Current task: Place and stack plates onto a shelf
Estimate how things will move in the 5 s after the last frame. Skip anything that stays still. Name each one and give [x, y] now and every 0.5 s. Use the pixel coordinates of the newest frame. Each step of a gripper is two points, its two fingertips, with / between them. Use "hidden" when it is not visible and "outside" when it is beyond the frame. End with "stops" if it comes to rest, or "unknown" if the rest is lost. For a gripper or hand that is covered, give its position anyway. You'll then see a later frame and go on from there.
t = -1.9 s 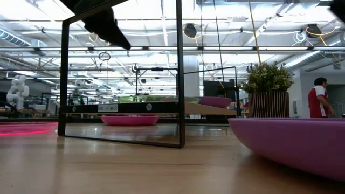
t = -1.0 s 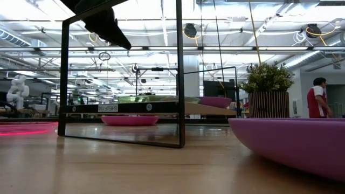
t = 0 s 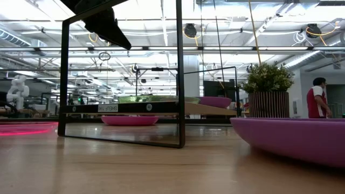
purple plate: [305, 140] [297, 102] [288, 45] [256, 32] [214, 50] [190, 75] [194, 91] [194, 91] [195, 93] [196, 97] [196, 97]
robot's left gripper: [131, 48]/[131, 47] [131, 48]/[131, 47] [131, 49]/[130, 48] [128, 51]/[127, 51] [128, 52]/[127, 51] [128, 52]/[127, 51] [128, 52]/[127, 51] [128, 52]/[127, 51] [128, 52]/[127, 51] [127, 52]/[126, 51] [108, 66]/[107, 66]
robot's right gripper: outside outside outside [303, 21]/[303, 21] [229, 43]/[229, 43] [213, 75]/[213, 75] [214, 88]/[214, 88] [214, 88]/[214, 88] [215, 89]/[214, 88] [216, 87]/[212, 84] [222, 49]/[217, 49]

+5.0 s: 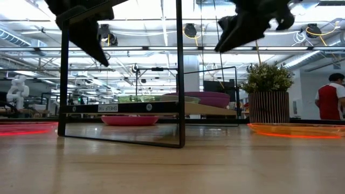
translucent pink plate: [23, 128] [23, 128] [23, 128] [23, 128] [23, 128] [23, 126] [22, 117] [19, 128] stops
robot's left gripper: [108, 66]/[107, 66] [72, 80]/[71, 81] [45, 104]/[44, 104] [51, 107]/[51, 106] [42, 119]/[43, 120] [44, 123]/[45, 123] [38, 125]/[39, 124] [43, 120]/[43, 118] [48, 120]/[47, 120] [47, 120]/[43, 121] [45, 120]/[41, 122]
robot's right gripper: [222, 49]/[217, 49] [228, 34]/[224, 36] [228, 34]/[223, 36] [226, 35]/[221, 36] stops

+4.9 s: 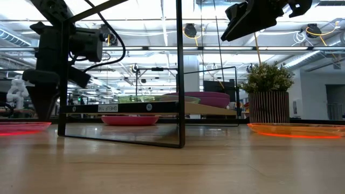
translucent pink plate: [19, 128] [19, 128] [21, 127] [30, 127] [60, 103] [114, 64] [140, 64] [149, 80] [148, 87] [147, 88] [147, 92]
translucent green plate: [158, 100] [158, 100] [158, 100] [158, 100] [158, 100] [158, 100] [158, 100] [157, 100] [151, 100] [148, 100] [148, 100]
robot's left gripper: [46, 120]/[42, 121] [37, 124]/[35, 125] [28, 129]/[27, 130] [35, 122]/[35, 122] [65, 83]/[65, 83] [101, 55]/[101, 54] [125, 58]/[125, 58] [133, 76]/[133, 76] [133, 81]/[133, 80] stops

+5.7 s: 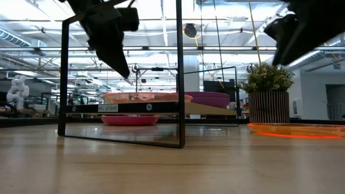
purple plate: [196, 97] [189, 95] stops
translucent pink plate: [148, 98] [135, 95] [132, 95] stops
translucent orange plate: [300, 130] [300, 130] [300, 130] [300, 130] [300, 130] [292, 122] [279, 109] [248, 66] [203, 41] [162, 61] [141, 81]
black-framed wooden shelf: [151, 91] [131, 91] [126, 92] stops
translucent green plate: [148, 100] [135, 97] [132, 97] stops
robot's left gripper: [128, 77]/[129, 75] [121, 57]/[120, 55] [99, 33]/[98, 30] [38, 28]/[31, 21] [19, 26]/[10, 18] [18, 54]/[10, 49] [18, 57]/[10, 53] stops
robot's right gripper: [280, 58]/[273, 61] [304, 81]/[294, 82] [306, 82]/[296, 83] [303, 91]/[295, 91] [317, 116]/[307, 114] [321, 127]/[314, 125] [309, 109]/[309, 109] [268, 34]/[268, 34] [226, 8]/[226, 8] [185, 46]/[185, 46] [171, 71]/[171, 71]

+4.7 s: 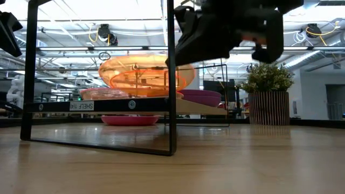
translucent orange plate: [147, 75] [137, 86] [137, 84] [132, 93] stops
robot's left gripper: [19, 57]/[12, 52] [19, 51]/[10, 45] [2, 46]/outside outside outside outside outside outside outside outside outside
robot's right gripper: [176, 61]/[176, 61] [172, 71]/[169, 70] [168, 64]/[161, 58] [159, 53]/[153, 47] [192, 40]/[187, 37] [219, 13]/[213, 16] [224, 10]/[217, 14] [225, 10]/[218, 13] [226, 12]/[219, 15] stops

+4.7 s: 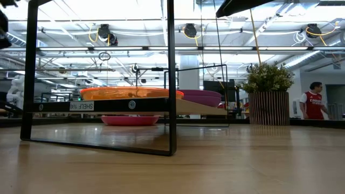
opaque pale green plate: hidden hidden hidden [150, 18] [171, 54] [180, 70] [182, 79] [183, 83] [183, 87] stops
robot's left gripper: outside outside outside [132, 22]/[132, 22] [152, 55]/[152, 55] [157, 71]/[157, 71] [157, 75]/[160, 74] [147, 62]/[152, 60] [130, 45]/[131, 42] [126, 37]/[125, 32] [126, 36]/[126, 32]
robot's right gripper: [227, 13]/[219, 16] [227, 13]/[219, 16] [227, 13]/[219, 16] [230, 18]/[222, 20] [244, 22]/[234, 25] [248, 18]/[238, 21] [248, 18]/[238, 21] [283, 5]/[270, 15] outside/[336, 33] outside outside

